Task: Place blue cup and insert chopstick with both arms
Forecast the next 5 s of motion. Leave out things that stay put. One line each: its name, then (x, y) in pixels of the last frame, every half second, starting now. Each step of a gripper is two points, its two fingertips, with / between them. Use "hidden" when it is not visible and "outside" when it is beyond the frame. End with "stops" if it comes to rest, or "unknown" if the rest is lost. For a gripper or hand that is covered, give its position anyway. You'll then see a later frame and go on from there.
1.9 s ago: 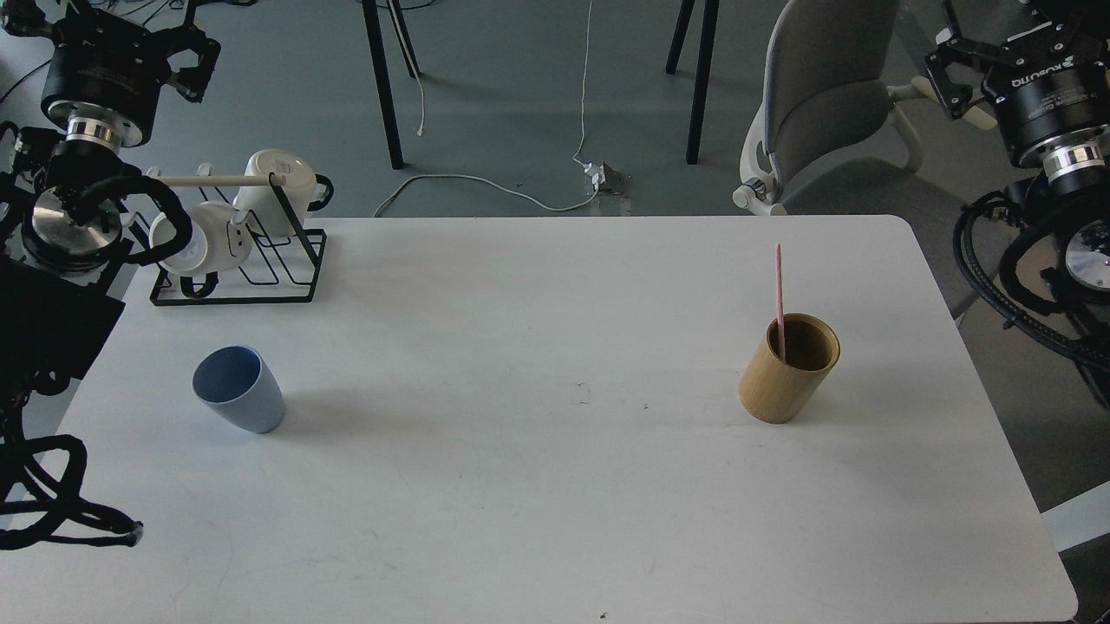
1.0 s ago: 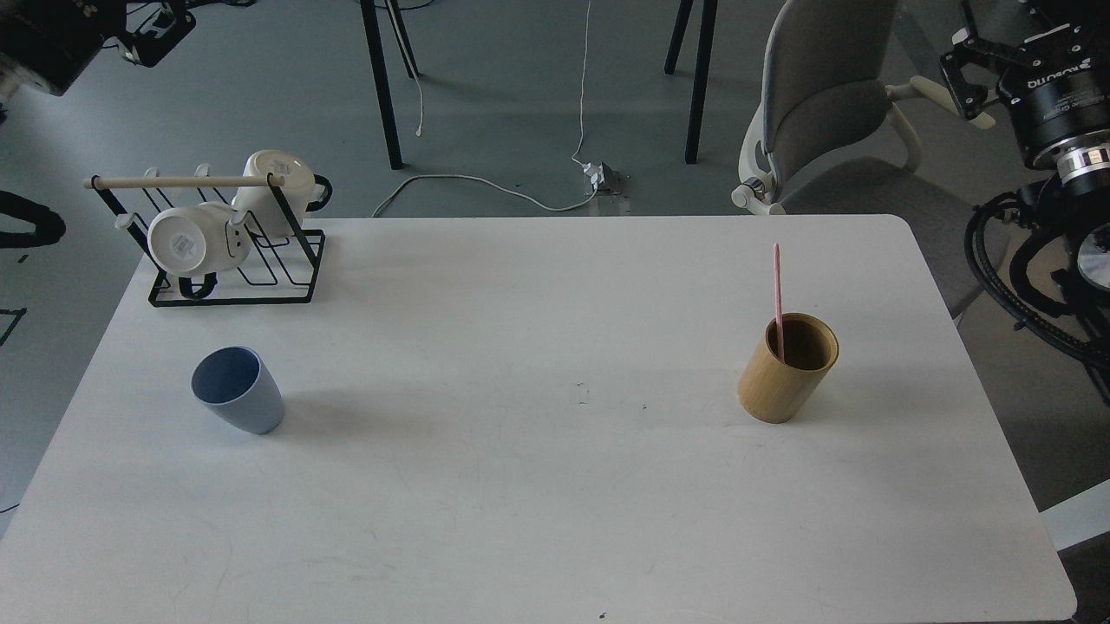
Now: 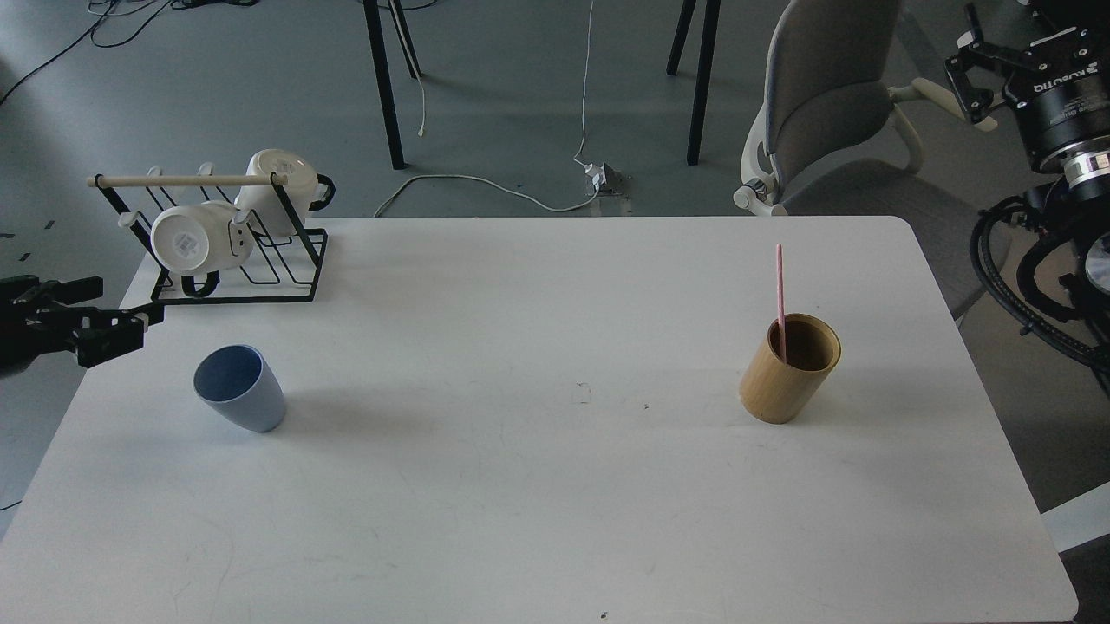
blue cup: (238, 390) (238, 390) (238, 390) (246, 385) (273, 360) (305, 332) (500, 335) (569, 382) (570, 407) stops
robot's left gripper: (149, 301)/(96, 281) (189, 337)/(145, 321) (205, 362)/(179, 352) (219, 366)/(198, 358) (212, 370)/(211, 369) (285, 291)/(285, 291) (506, 276)/(505, 276) (552, 361)/(551, 360) (573, 386)/(563, 365) (604, 324)/(577, 292) (539, 0)/(530, 73)
robot's right gripper: outside/(975, 2) outside outside outside outside outside outside outside outside outside outside

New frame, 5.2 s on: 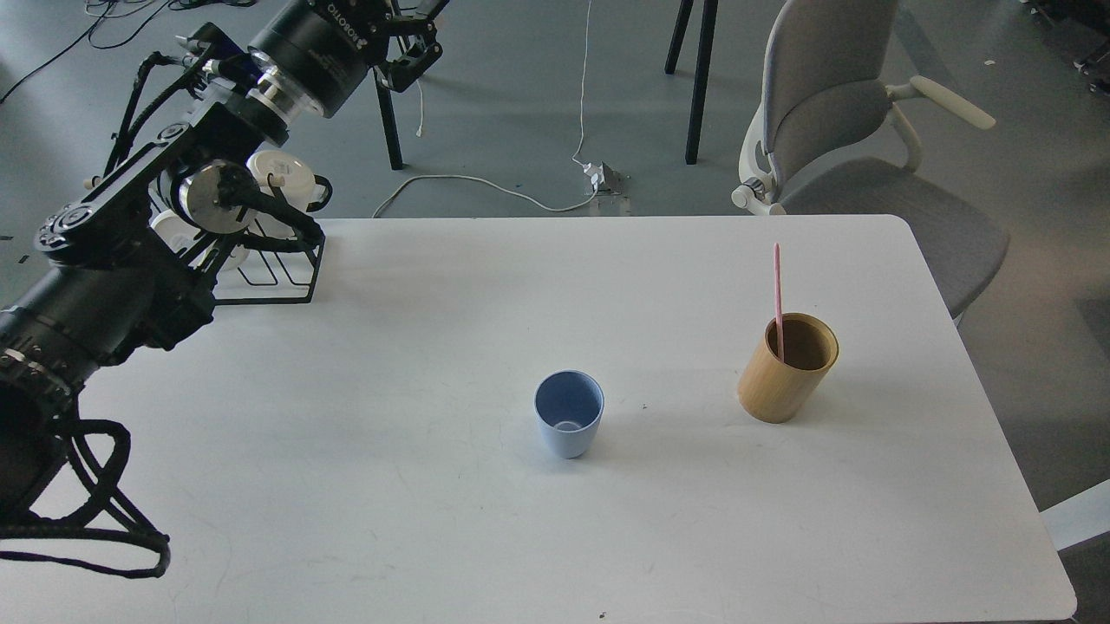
pink chopstick: (780, 322) (780, 322) (780, 322) (780, 322) (780, 322) (793, 265) (780, 190) (617, 206) (590, 284) (576, 345) (572, 363)
robot's left gripper: outside/(460, 0) outside outside stops
robot's right gripper: outside/(1066, 16) (856, 153)/(913, 148) (781, 272)/(818, 252) (770, 288)/(790, 277) (768, 289)/(768, 289) (798, 271)/(798, 271) (797, 102)/(797, 102) (594, 183)/(594, 182) (567, 266)/(568, 266) (559, 305)/(570, 297) (562, 293)/(608, 264)

